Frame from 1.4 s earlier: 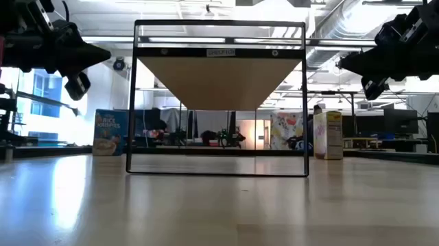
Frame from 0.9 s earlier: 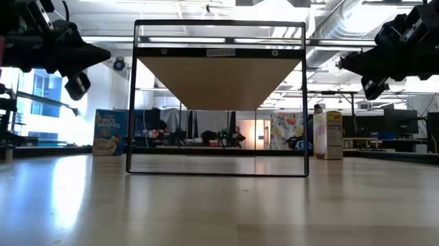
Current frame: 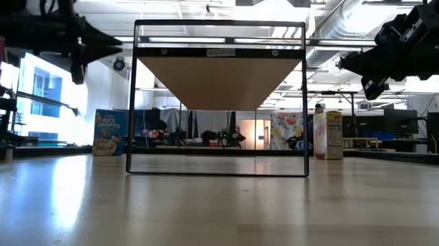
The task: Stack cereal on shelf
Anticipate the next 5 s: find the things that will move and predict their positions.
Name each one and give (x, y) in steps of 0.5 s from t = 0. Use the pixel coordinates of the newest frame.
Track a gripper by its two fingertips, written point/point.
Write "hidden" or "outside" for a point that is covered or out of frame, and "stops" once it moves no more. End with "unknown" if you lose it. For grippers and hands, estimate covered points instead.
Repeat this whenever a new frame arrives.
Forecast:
blue Rice Krispies cereal box: (110, 133) (110, 133) (110, 133) (110, 133) (110, 133) (110, 133) (110, 133) (110, 133) (110, 133) (110, 131) (110, 98)
robot's left gripper: (124, 51)/(124, 46) (131, 61)/(142, 52) (117, 81)/(128, 80) (108, 102)/(116, 101) (110, 108)/(117, 107) (107, 117)/(113, 115) (107, 122)/(113, 121) (105, 130)/(112, 130) (111, 131)/(117, 130) (112, 129)/(116, 128) (115, 96)/(120, 95)

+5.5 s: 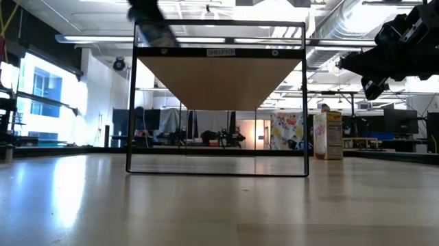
blue Rice Krispies cereal box: (158, 38) (183, 52) (197, 64) (196, 69) hidden hidden hidden hidden hidden hidden hidden
robot's left gripper: (159, 33)/(162, 27) (204, 43)/(206, 38) (202, 62)/(204, 60) (200, 71)/(203, 68) (204, 66)/(209, 63) (206, 38)/(212, 30) (194, 13)/(196, 10) outside (185, 37)/(185, 37) (192, 60)/(192, 60) (194, 71)/(194, 71)
robot's right gripper: (342, 64)/(342, 64) (342, 64)/(342, 64) (342, 64)/(342, 64) (342, 64)/(342, 64) (342, 64)/(342, 64) (342, 64)/(342, 64) (342, 64)/(342, 64) (340, 38)/(340, 38) (301, 39)/(301, 39) (231, 53)/(231, 53) (218, 70)/(218, 70)

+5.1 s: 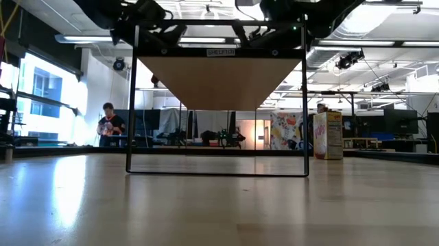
robot's left gripper: (196, 74)/(196, 74) (197, 73)/(197, 73) (199, 72)/(199, 72) (192, 70)/(192, 70) (177, 50)/(177, 50) (171, 31)/(171, 31) (172, 27)/(172, 27) (172, 27)/(172, 27) (172, 26)/(172, 26) (171, 23)/(171, 23) (162, 16)/(162, 16)
robot's right gripper: (220, 73)/(220, 73) (223, 76)/(223, 76) (222, 79)/(222, 79) (223, 82)/(223, 82) (223, 83)/(223, 83) (224, 86)/(224, 86) (219, 92)/(219, 92) (217, 90)/(217, 90) (213, 94)/(213, 94) stops

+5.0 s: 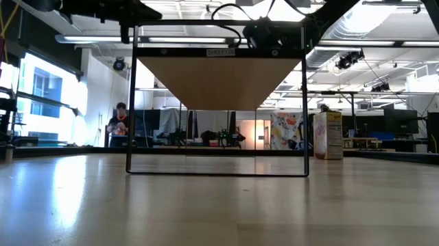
robot's right gripper: (209, 94)/(209, 94) (214, 95)/(214, 95) (212, 90)/(212, 90) (213, 88)/(213, 88) (271, 71)/(271, 71) outside outside outside outside outside outside

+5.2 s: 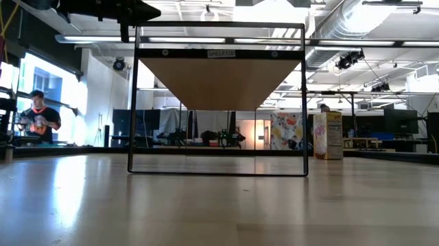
blue Rice Krispies cereal box: hidden hidden (261, 15) (252, 47) (245, 65) (239, 68) (235, 69) (232, 69) stops
robot's right gripper: outside outside (279, 1)/(283, 7) (257, 34)/(262, 38) (246, 62)/(252, 65) (238, 60)/(246, 64) (232, 57)/(246, 65) (225, 51)/(240, 61) (227, 41)/(240, 51) (270, 40)/(278, 43) (261, 57)/(261, 57)

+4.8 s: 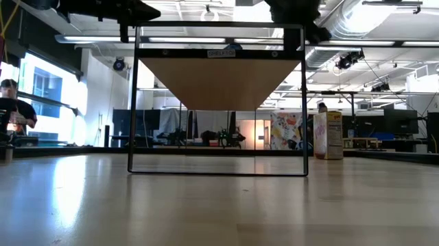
blue Rice Krispies cereal box: (231, 68) (231, 68) (230, 68) (226, 69) (224, 70) (224, 70) (224, 70) (225, 70) (224, 70) (216, 70) (216, 70)
robot's right gripper: (285, 55)/(286, 56) (242, 69)/(242, 69) (236, 72)/(236, 72) (230, 76)/(230, 76) (224, 72)/(224, 72) (223, 70)/(223, 70) (229, 75)/(229, 75) (243, 79)/(243, 79) (240, 76)/(240, 76) (233, 79)/(233, 79) (238, 79)/(238, 79)

